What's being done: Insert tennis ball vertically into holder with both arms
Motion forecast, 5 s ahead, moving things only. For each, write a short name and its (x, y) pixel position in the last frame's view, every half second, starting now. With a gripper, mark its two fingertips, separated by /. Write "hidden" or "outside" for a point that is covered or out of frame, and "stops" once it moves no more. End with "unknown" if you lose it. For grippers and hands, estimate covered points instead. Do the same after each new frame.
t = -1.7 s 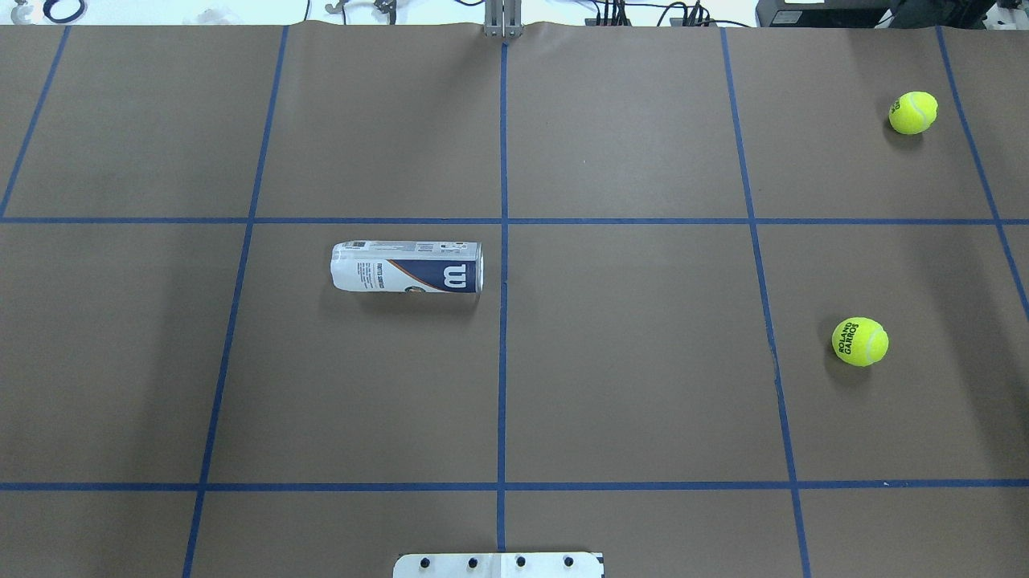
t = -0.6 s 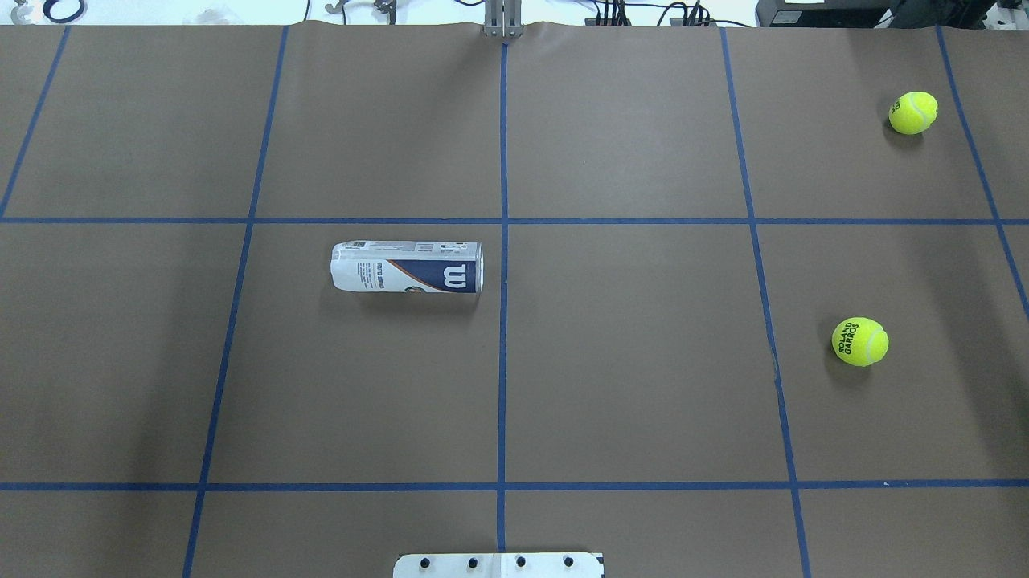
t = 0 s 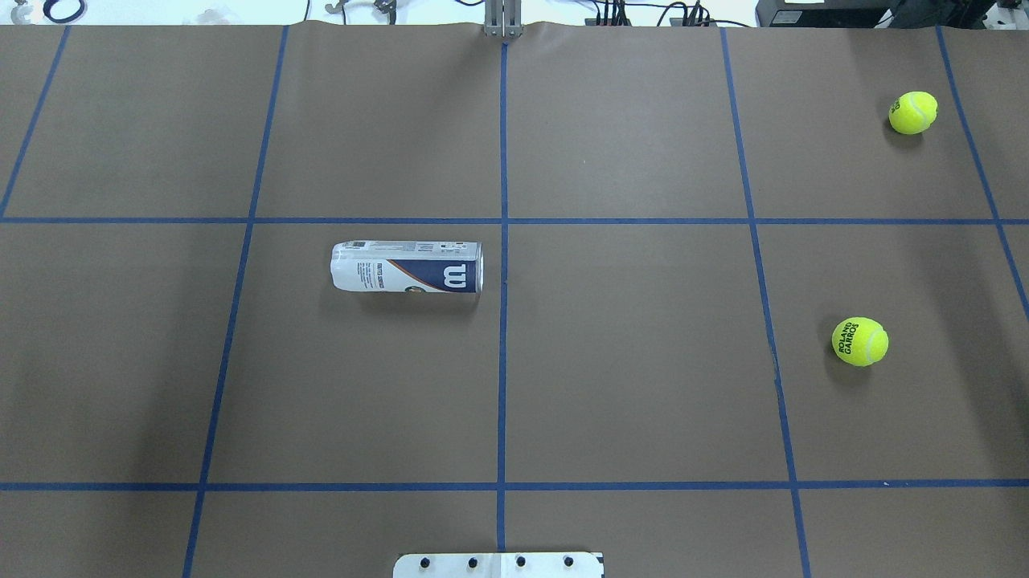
robot's left gripper: outside outside (88, 52)/(116, 102) (286, 123)/(302, 180) (400, 169)/(408, 231) (455, 202)/(461, 263) (462, 222)/(465, 281) (466, 235)/(468, 293) (472, 239)/(473, 295) (471, 249)/(473, 304) (471, 251)/(472, 302)

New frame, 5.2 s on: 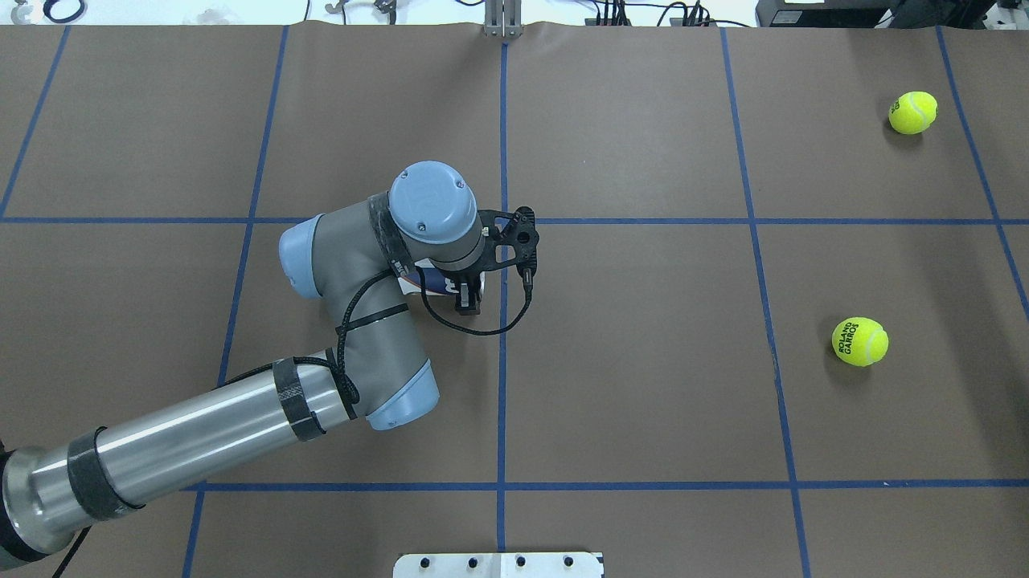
white and blue tennis ball can: (410, 270) (423, 246) (435, 222) (490, 203) (537, 188) (549, 156) (507, 164) (486, 193) (493, 212) (496, 219) (497, 221)
robot's left gripper: (472, 251)/(473, 298) (478, 246)/(479, 291) (498, 194)/(502, 243) (543, 151)/(560, 204) (580, 128)/(606, 179) (563, 79)/(596, 128) (507, 93)/(537, 137) (490, 135)/(517, 177) (496, 153)/(523, 196) (501, 160)/(527, 204) (502, 162)/(528, 207)
robot's right gripper: outside outside outside outside outside outside outside (962, 222)/(1024, 220) (871, 263)/(939, 263) (837, 300)/(903, 298) (839, 325)/(903, 319)

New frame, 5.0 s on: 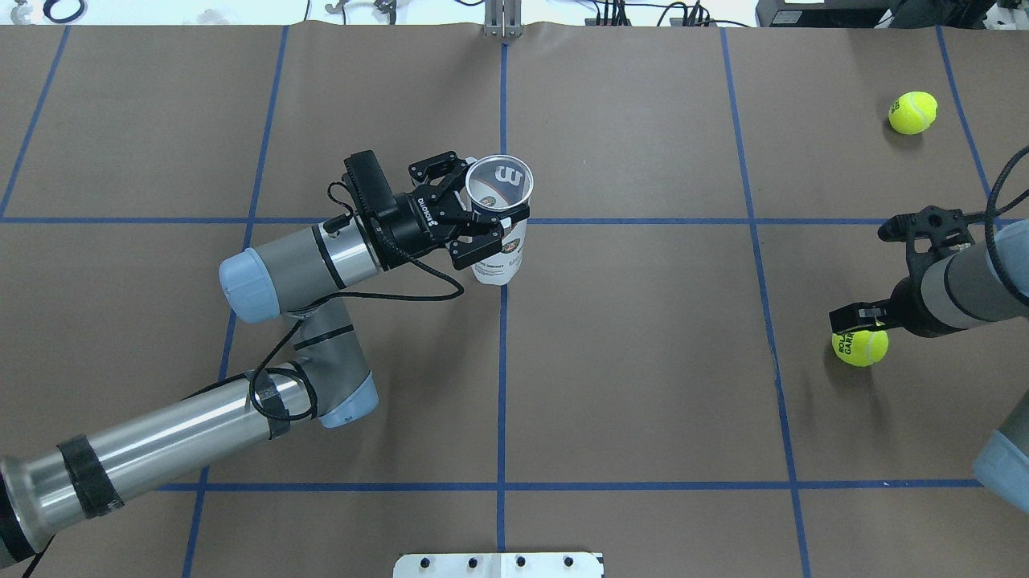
white and blue tennis ball can: (497, 222) (497, 223) (498, 226) (502, 228) (503, 231) (507, 241) (512, 248) stops
yellow tennis ball: (860, 340) (860, 340) (858, 340) (846, 332) (801, 282) (737, 216) (654, 164) (555, 142) (508, 156) (515, 185) (523, 203)
robot's left gripper: (502, 162)/(528, 207) (502, 163)/(528, 208) (502, 165)/(529, 209) (503, 167)/(531, 212) (503, 168)/(531, 212) (509, 180)/(536, 227) (520, 201)/(546, 252) stops
robot's right gripper: (838, 326)/(903, 320) (835, 340)/(899, 331) (831, 351)/(889, 340) (824, 343)/(868, 336) (774, 289)/(817, 287) (705, 207)/(756, 215) (620, 163)/(678, 179) (514, 143)/(574, 162) (472, 159)/(531, 174) (484, 191)/(542, 203) (501, 210)/(558, 218)

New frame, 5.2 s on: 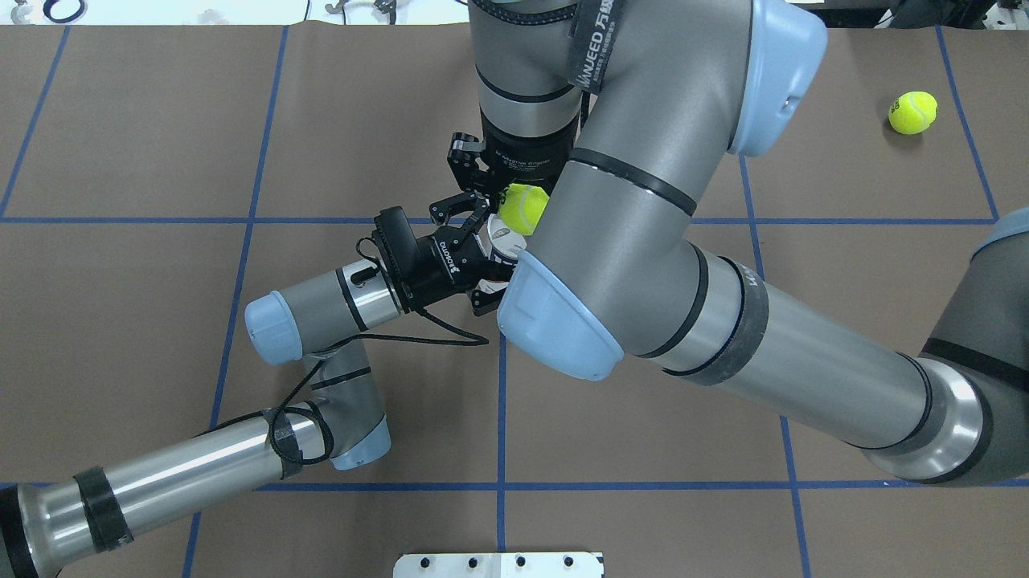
yellow tennis ball: (524, 206) (520, 224) (518, 233) (508, 265) (505, 276) stops
robot's left gripper: (522, 203)/(548, 255) (522, 203)/(548, 254) (521, 202)/(548, 255) (516, 192)/(546, 247) (513, 188)/(544, 243) (499, 191)/(530, 246) (487, 204)/(516, 258) stops
robot's right gripper: (500, 209)/(558, 217) (492, 206)/(565, 215) (484, 202)/(566, 213) (483, 200)/(566, 211) (489, 198)/(572, 207) (559, 185)/(642, 187) (655, 161)/(736, 154) (759, 139)/(828, 123) (837, 116)/(892, 96) (873, 124)/(922, 103) (887, 119)/(938, 94)

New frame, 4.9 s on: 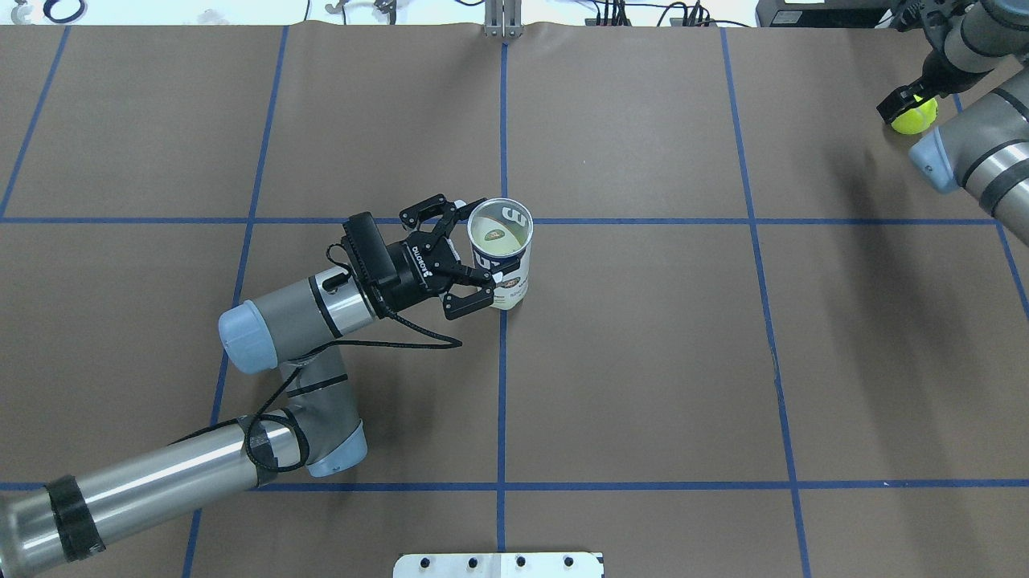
yellow tennis ball: (913, 112) (912, 113) (919, 106) (896, 79) (847, 65) (753, 103) (662, 156) (602, 186) (553, 198) (516, 202) (512, 211)
robot's right gripper: (886, 119)/(937, 94) (886, 124)/(937, 96) (899, 116)/(935, 94) (881, 83)/(919, 67) (826, 64)/(864, 63) (730, 88)/(769, 98) (641, 151)/(688, 163) (558, 194)/(612, 205) (512, 203)/(568, 214) (490, 196)/(545, 207) (482, 190)/(550, 203)

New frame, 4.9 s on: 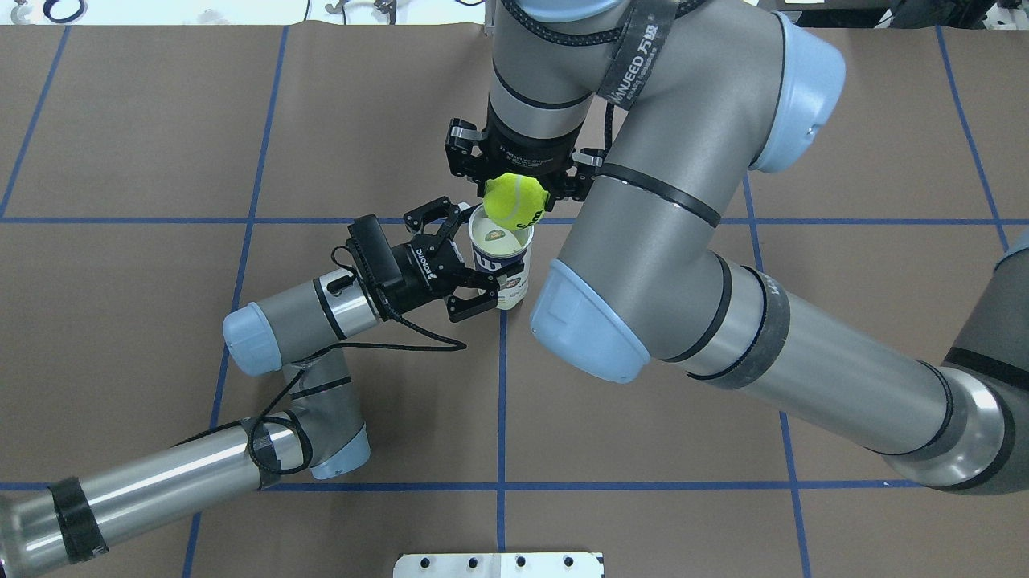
yellow tennis ball: (514, 199) (505, 251) stops
robot's left gripper: (494, 207)/(523, 262) (494, 207)/(524, 262) (495, 205)/(524, 261) (497, 193)/(528, 250) (493, 176)/(525, 234) (433, 145)/(467, 201) (327, 123)/(364, 173) (193, 100)/(232, 145) (47, 63)/(92, 103) outside/(19, 90) outside
robot's right gripper: (486, 192)/(545, 204) (470, 186)/(551, 201) (470, 186)/(551, 201) (539, 158)/(618, 162) (708, 124)/(778, 109) (894, 107)/(954, 83) outside outside outside stops

